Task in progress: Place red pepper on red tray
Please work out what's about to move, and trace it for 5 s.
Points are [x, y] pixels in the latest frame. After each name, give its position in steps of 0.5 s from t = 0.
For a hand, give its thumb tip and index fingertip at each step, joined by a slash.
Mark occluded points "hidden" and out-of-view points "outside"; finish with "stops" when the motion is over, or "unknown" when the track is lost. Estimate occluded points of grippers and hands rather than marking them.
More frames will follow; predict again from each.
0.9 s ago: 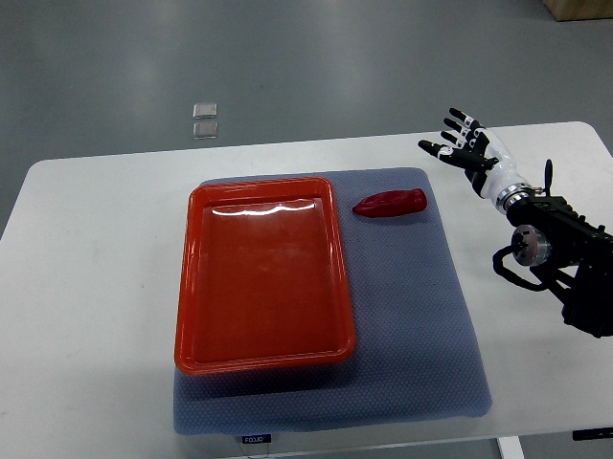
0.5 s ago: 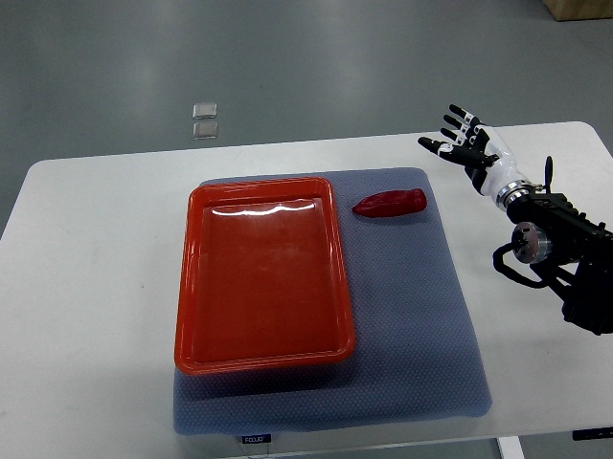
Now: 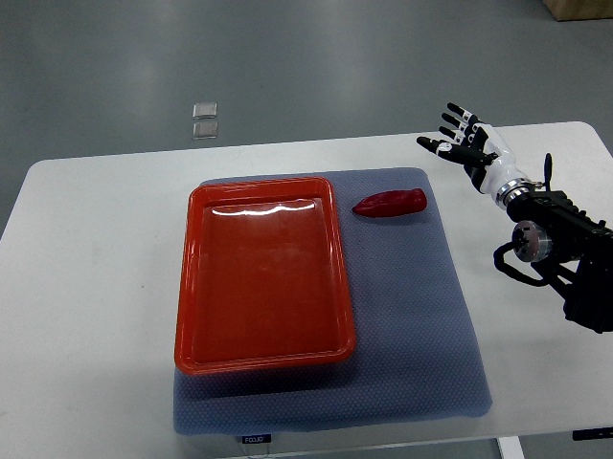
red pepper: [391, 204] [391, 204] [391, 204] [391, 204] [391, 204] [391, 204] [390, 206] [391, 195] [345, 165] [265, 198] [268, 219]
black and white robot hand: [418, 140]/[448, 105] [414, 136]/[443, 99] [406, 154]/[426, 99] [412, 186]/[407, 129] [419, 215]/[392, 163] [416, 213]/[396, 179] [414, 214]/[398, 190] [413, 205]/[401, 181] [369, 174]/[354, 149] [290, 202]/[272, 180] [292, 221]/[268, 199]

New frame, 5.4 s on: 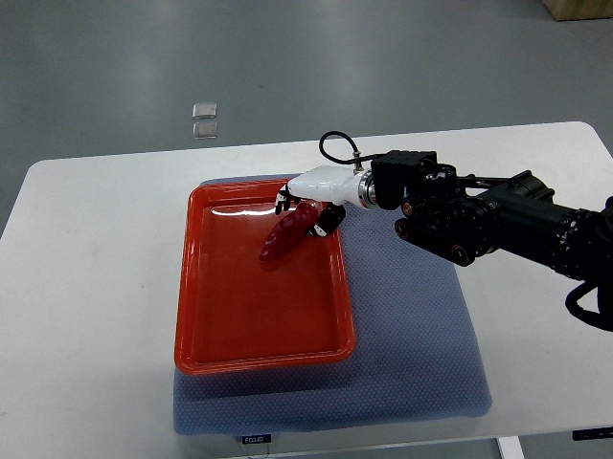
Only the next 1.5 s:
black and white robot hand: [310, 231]/[283, 209] [293, 212]/[268, 174] [368, 134]/[377, 93] [414, 134]/[440, 104]

